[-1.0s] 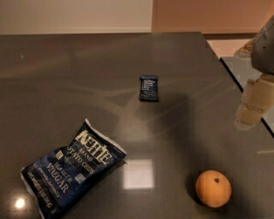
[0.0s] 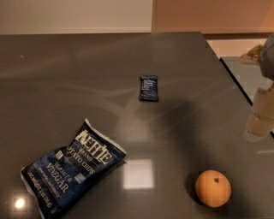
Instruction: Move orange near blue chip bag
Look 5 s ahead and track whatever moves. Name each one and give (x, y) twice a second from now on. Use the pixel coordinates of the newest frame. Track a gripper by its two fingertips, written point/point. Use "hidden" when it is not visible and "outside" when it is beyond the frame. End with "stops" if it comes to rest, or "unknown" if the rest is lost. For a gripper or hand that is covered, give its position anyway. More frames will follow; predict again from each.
orange: (213, 189) (213, 189) (213, 189) (213, 189) (213, 189) (213, 189) (213, 189) (213, 189) (205, 187) (182, 178) (158, 169)
robot gripper: (238, 60)/(250, 139) (227, 79)/(252, 164) (217, 99)/(249, 189) (208, 117)/(246, 210) (201, 133)/(244, 217) (200, 141)/(241, 217) (199, 152)/(233, 217) (200, 165)/(221, 212) (194, 167)/(209, 207) (171, 159)/(185, 197) (148, 152)/(160, 188)

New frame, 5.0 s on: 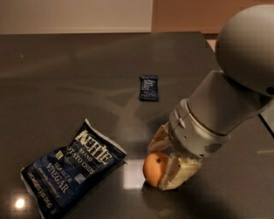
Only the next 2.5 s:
orange: (158, 169) (147, 164) (140, 161) (139, 160) (137, 160) (136, 159)
robot gripper: (148, 152)/(160, 188) (138, 147)/(149, 181) (131, 145)/(142, 177) (130, 138)/(143, 182) (128, 132)/(144, 186) (127, 128)/(145, 188)

